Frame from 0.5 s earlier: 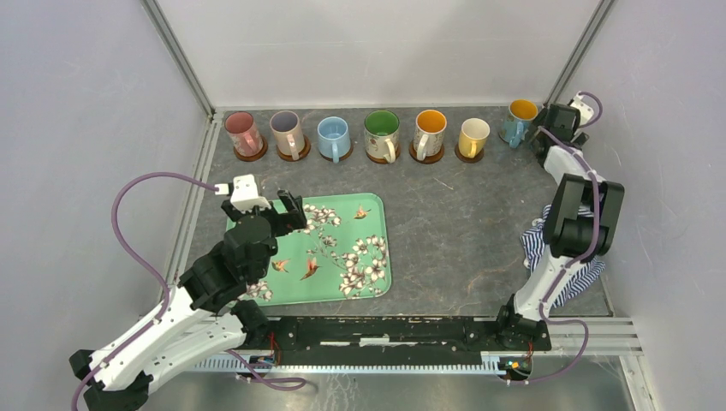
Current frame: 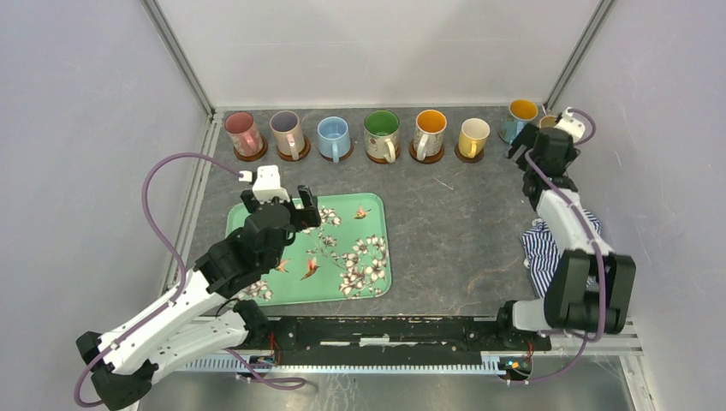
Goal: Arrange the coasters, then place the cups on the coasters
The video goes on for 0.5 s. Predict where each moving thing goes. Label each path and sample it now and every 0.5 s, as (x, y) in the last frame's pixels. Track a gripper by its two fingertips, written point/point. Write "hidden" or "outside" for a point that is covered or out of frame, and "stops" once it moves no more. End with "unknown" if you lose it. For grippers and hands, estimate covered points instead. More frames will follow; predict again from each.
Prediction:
robot's left gripper: (279, 200)/(315, 197) (296, 195)/(332, 195)
robot's right gripper: (516, 146)/(545, 163) (461, 171)/(493, 175)

